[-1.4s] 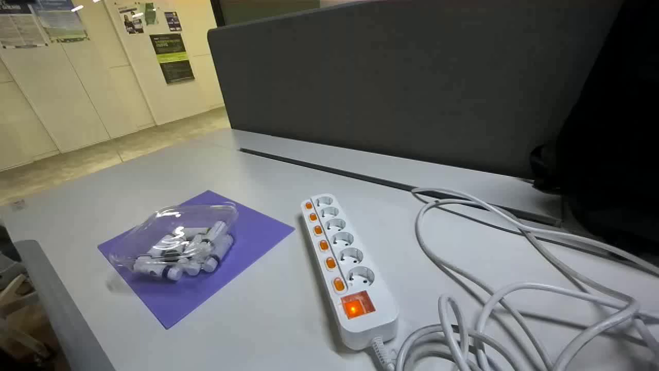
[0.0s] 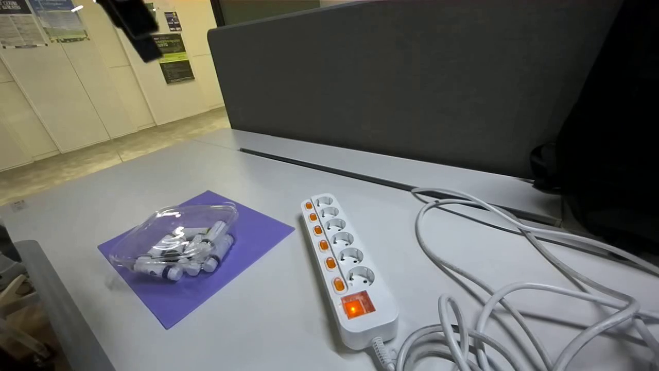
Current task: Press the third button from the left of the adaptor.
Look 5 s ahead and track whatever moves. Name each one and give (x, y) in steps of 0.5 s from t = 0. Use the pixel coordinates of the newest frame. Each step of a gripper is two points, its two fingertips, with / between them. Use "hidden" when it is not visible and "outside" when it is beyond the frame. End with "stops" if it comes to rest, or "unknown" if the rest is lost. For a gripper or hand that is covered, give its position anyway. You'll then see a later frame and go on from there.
gripper: (154, 35)/(158, 59) (258, 138)/(245, 129) (273, 156)/(256, 143) (285, 168)/(265, 153) (313, 199)/(296, 184) (320, 214)/(315, 209) (316, 216)/(316, 216) (319, 225)/(318, 225) stops

